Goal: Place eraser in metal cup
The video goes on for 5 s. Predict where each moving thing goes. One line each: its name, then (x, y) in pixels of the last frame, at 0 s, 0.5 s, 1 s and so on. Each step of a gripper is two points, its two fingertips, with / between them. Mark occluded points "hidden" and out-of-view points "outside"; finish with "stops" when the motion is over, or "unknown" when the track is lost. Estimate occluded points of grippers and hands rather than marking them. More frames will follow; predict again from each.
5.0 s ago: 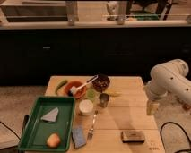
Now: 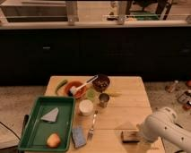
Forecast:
whiteboard eraser: (133, 137) (133, 137) (133, 137) (133, 137) (133, 137) (133, 137) (133, 136) (135, 136) (136, 135) (138, 135) (139, 135)
robot's right gripper: (141, 150)/(137, 125) (140, 150)/(137, 126) (140, 151)/(136, 126) (139, 150)/(133, 126) (137, 149)/(131, 125) (137, 147)/(130, 124) (136, 144)/(131, 126) (135, 137)/(133, 133) (136, 136)/(135, 134) (138, 133)/(138, 132) (139, 131)/(139, 130)

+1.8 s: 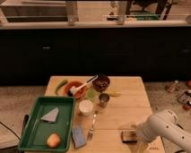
whiteboard eraser: (133, 137) (133, 137) (133, 137) (134, 136) (136, 136) (137, 135) (139, 135) (138, 132) (136, 128) (134, 124) (132, 121)
robot's right gripper: (138, 149)/(132, 125) (137, 148)/(131, 124) (137, 146)/(130, 124) (135, 139)/(132, 130) (135, 136)/(135, 134) (137, 134)/(136, 133) (139, 132)/(139, 131) (140, 130)/(138, 125) (137, 123)/(137, 121) (135, 119)/(134, 117) (133, 115)/(133, 113)

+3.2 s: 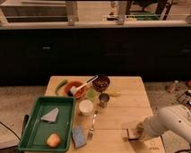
whiteboard eraser: (139, 135) (137, 131) (135, 127) (133, 123) (131, 119) (129, 115) (127, 111) (125, 107) (123, 103) (121, 99) (119, 96)
robot's right gripper: (139, 131)/(139, 130) (140, 127)/(139, 124) (137, 122)/(136, 120) (134, 117)/(133, 115) (132, 114)/(131, 112) (129, 111)/(129, 108) (126, 107)/(126, 105) (124, 104)/(123, 102) (122, 101)/(121, 99) (119, 97)/(118, 95) (118, 93)/(117, 91)

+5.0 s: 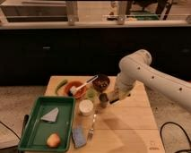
whiteboard eraser: (119, 96) (118, 95) (117, 95) (116, 94) (115, 94) (115, 94) (114, 93) (113, 93) (112, 92) stops
robot's right gripper: (118, 93)/(117, 91) (117, 90)/(116, 88) (116, 88)/(115, 87) (115, 87)/(114, 86) (115, 87)/(113, 85) (114, 87)/(113, 85) (113, 87)/(112, 85) (113, 87)/(112, 86) (113, 87)/(112, 86) (113, 87)/(111, 86) (110, 88)/(109, 87)

